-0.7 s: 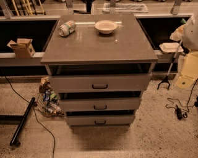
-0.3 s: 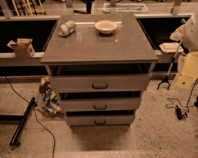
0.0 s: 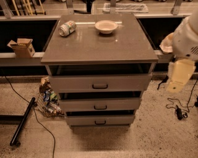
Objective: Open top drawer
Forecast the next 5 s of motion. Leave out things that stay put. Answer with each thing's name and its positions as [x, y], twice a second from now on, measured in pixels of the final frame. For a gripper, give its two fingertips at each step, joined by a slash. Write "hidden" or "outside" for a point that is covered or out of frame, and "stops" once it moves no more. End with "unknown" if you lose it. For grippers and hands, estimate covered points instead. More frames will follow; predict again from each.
cream two-finger gripper: [172, 92]/[167, 89] [151, 103]/[147, 100] [131, 111]/[130, 107] [130, 110]/[128, 106] [127, 107]/[126, 103] [124, 103]/[123, 100] [123, 99]/[122, 96] [122, 96]/[120, 93] [119, 97]/[118, 93] [117, 96]/[117, 92] [118, 93]/[117, 91]

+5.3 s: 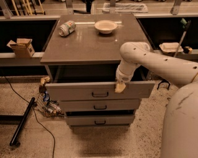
gray drawer with black handle: [100, 84] [100, 85] [100, 85] [100, 85] [100, 85] [100, 87] [101, 90] [101, 94] [101, 98] stops
cream two-finger gripper: [118, 92]/[117, 90] [119, 96]/[118, 92] [119, 99]/[118, 95] [122, 104]/[121, 100] [125, 110]/[123, 104] [128, 114]/[126, 108] [130, 115]/[128, 110] [130, 115]/[128, 110] [131, 114]/[129, 110] [132, 117]/[129, 111] [132, 119]/[130, 113]

